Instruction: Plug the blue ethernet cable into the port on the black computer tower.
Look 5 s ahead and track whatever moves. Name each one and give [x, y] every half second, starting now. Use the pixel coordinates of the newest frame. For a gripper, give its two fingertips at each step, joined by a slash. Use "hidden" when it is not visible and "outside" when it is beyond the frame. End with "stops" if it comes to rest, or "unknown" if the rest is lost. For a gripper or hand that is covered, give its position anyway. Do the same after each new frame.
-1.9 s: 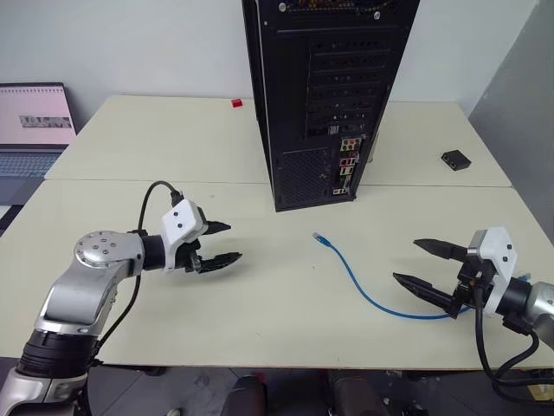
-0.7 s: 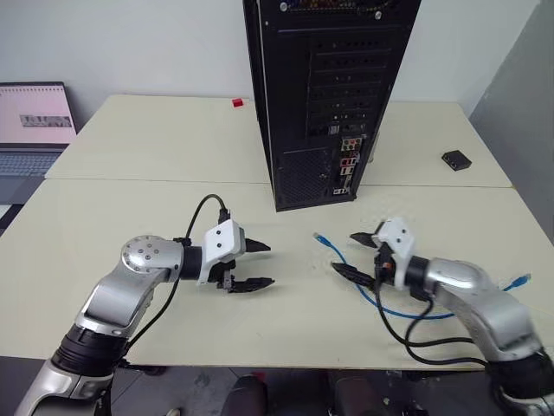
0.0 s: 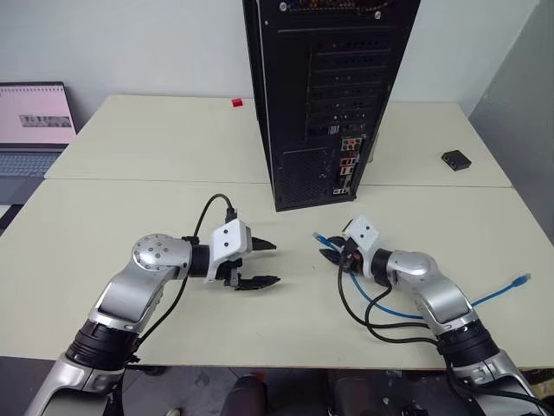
blue ethernet cable: [415, 316] [407, 318] [403, 320] [403, 319] [403, 318] [403, 317] [404, 309] [404, 306] [404, 305] [404, 304] [396, 283]
left gripper: [277, 247]/[280, 279] [283, 246]/[285, 277] [287, 251]/[287, 273] [291, 251]/[290, 267] [295, 251]/[293, 261] [301, 252]/[299, 259] [298, 245]/[296, 253] [293, 240]/[294, 252] [286, 234]/[291, 255] [278, 228]/[288, 258] [284, 220]/[303, 245]
right gripper: [327, 239]/[319, 250] [304, 256]/[301, 263] [299, 261]/[296, 268] [308, 251]/[301, 270] [317, 241]/[306, 272] [317, 230]/[302, 257] [309, 235]/[296, 257] [307, 236]/[298, 251] [314, 228]/[307, 238] [321, 221]/[317, 226] [332, 190]/[328, 194]

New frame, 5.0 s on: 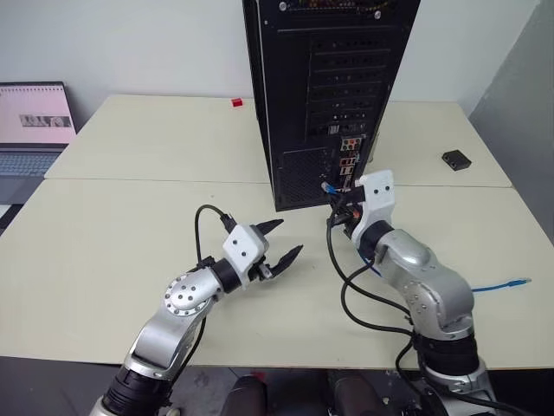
left gripper: [284, 220]/[303, 245] [278, 203]/[303, 222] stops
right gripper: [332, 190]/[328, 194] [357, 174]/[351, 177] [354, 169]/[349, 172] [351, 167]/[346, 169] stops

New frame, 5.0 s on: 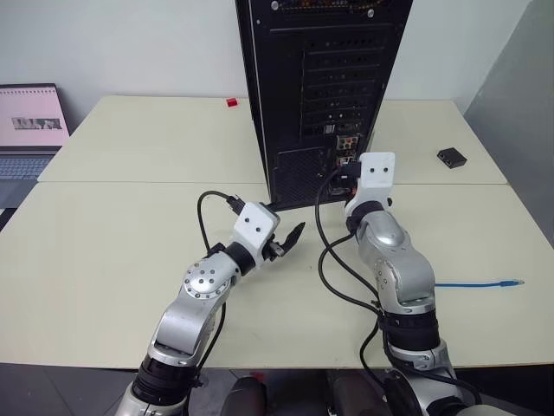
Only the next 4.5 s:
blue ethernet cable: [396, 273] [396, 273] [392, 271] [387, 270] [383, 270] [384, 270] [384, 267] [382, 266] [383, 267] [388, 268]
right gripper: [349, 165]/[344, 167] [349, 165]/[344, 167] [346, 165]/[341, 167] [341, 166]/[336, 168] [337, 166]/[332, 169] [337, 166]/[332, 170] [335, 164]/[329, 168] [336, 162]/[331, 166] [342, 163]/[330, 169] [358, 172]/[333, 182]

